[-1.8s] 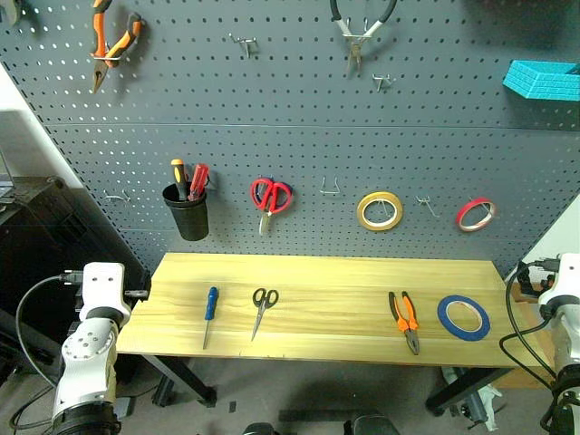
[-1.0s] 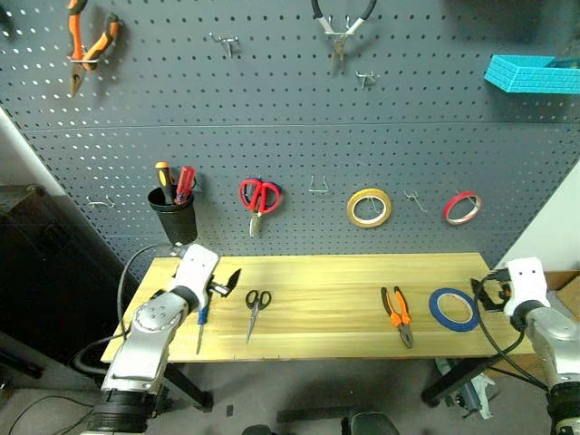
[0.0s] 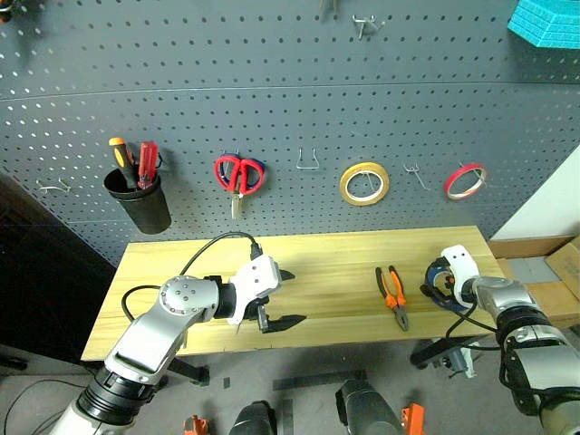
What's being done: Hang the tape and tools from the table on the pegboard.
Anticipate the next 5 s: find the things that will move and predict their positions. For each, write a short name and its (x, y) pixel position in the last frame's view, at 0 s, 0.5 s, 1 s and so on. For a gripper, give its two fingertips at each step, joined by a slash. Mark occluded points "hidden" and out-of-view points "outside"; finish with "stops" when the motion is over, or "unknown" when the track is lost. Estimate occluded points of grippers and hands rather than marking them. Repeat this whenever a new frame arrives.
blue tape roll: (449, 285) (443, 289) (450, 276) (457, 227) (463, 178) (455, 174) (446, 176) (441, 173) (441, 172) (447, 173) (452, 175)
orange and black pliers: (392, 296) (392, 297) (402, 295) (405, 293) (408, 291) (410, 293) (409, 293) (405, 291) (388, 272) (339, 165) (319, 88)
small black scissors: (245, 302) (246, 302) (254, 292) (253, 287) (253, 282) (254, 280) (254, 281) (252, 281) (251, 280) (253, 279) (257, 278)
blue screwdriver: (188, 313) (189, 311) (194, 297) (194, 291) (195, 285) (196, 283) (196, 283) (194, 284) (192, 285) (194, 283) (197, 282)
left gripper: (307, 317)/(295, 277) (309, 319)/(298, 278) (315, 311)/(300, 273) (326, 284)/(308, 246) (338, 258)/(316, 220) (323, 252)/(301, 215) (312, 266)/(295, 229) (312, 278)/(297, 239) (296, 272)/(276, 239) (279, 252)/(251, 225) (282, 236)/(251, 211)
right gripper: (422, 288)/(457, 284) (424, 294)/(448, 289) (432, 289)/(441, 286) (431, 245)/(440, 242) (430, 201)/(439, 198) (416, 230)/(445, 228) (401, 277)/(435, 275) (396, 293)/(416, 291) (383, 280)/(394, 278) (333, 183)/(346, 180) (312, 111)/(330, 107)

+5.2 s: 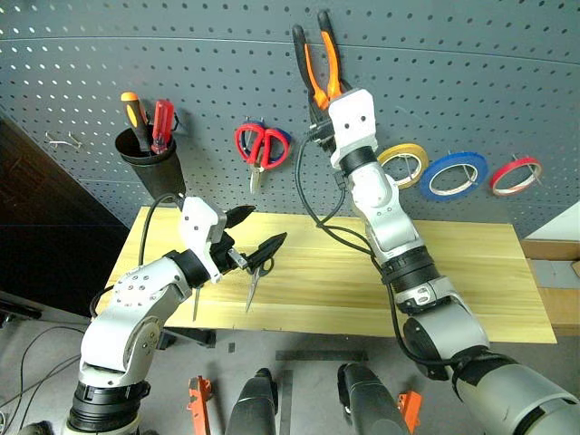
orange and black pliers: (323, 80) (332, 103) (343, 123) (340, 121) (340, 121) (340, 121) (340, 121) (345, 122) (343, 121) stops
small black scissors: (257, 278) (256, 278) (256, 278) (256, 278) (256, 278) (256, 278) (249, 274) (243, 225) (248, 162) (249, 158) (252, 157)
left gripper: (287, 233)/(256, 207) (278, 238)/(245, 216) (266, 244)/(231, 227) (267, 266)/(232, 256) (266, 286)/(231, 280) (259, 283)/(239, 279) (248, 276)/(243, 275) (239, 234)/(234, 233) (245, 175)/(237, 171) (246, 169)/(238, 165) (250, 184)/(229, 179)
right gripper: (315, 101)/(336, 97) (318, 143)/(351, 134) (320, 183)/(357, 177) (306, 227)/(338, 212) (286, 280)/(313, 252) (292, 300)/(314, 269) (295, 301)/(318, 270) (300, 264)/(326, 234) (302, 242)/(329, 213) (292, 219)/(322, 188) (287, 214)/(319, 183)

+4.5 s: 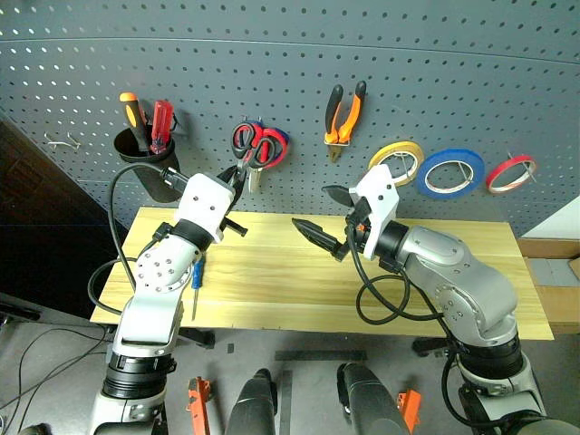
blue screwdriver: (197, 282) hidden hidden (194, 281) (193, 280) (185, 278) (174, 276) (135, 129) (126, 65) (113, 83) (126, 124)
left gripper: (246, 169)/(238, 165) (250, 184)/(229, 179) (255, 199)/(220, 194) (212, 245)/(177, 243) (204, 267)/(176, 266) (195, 267)/(175, 267) (179, 263)/(169, 264) (145, 116)/(125, 117) (134, 48)/(112, 46) (122, 66)/(98, 67) (150, 112)/(117, 121)
right gripper: (292, 219)/(322, 188) (287, 214)/(319, 183) (283, 209)/(317, 178) (278, 252)/(307, 226) (266, 273)/(294, 244) (263, 270)/(289, 236) (262, 258)/(285, 219) (257, 205)/(286, 165) (260, 192)/(292, 155) (256, 184)/(289, 147) (259, 175)/(293, 140)

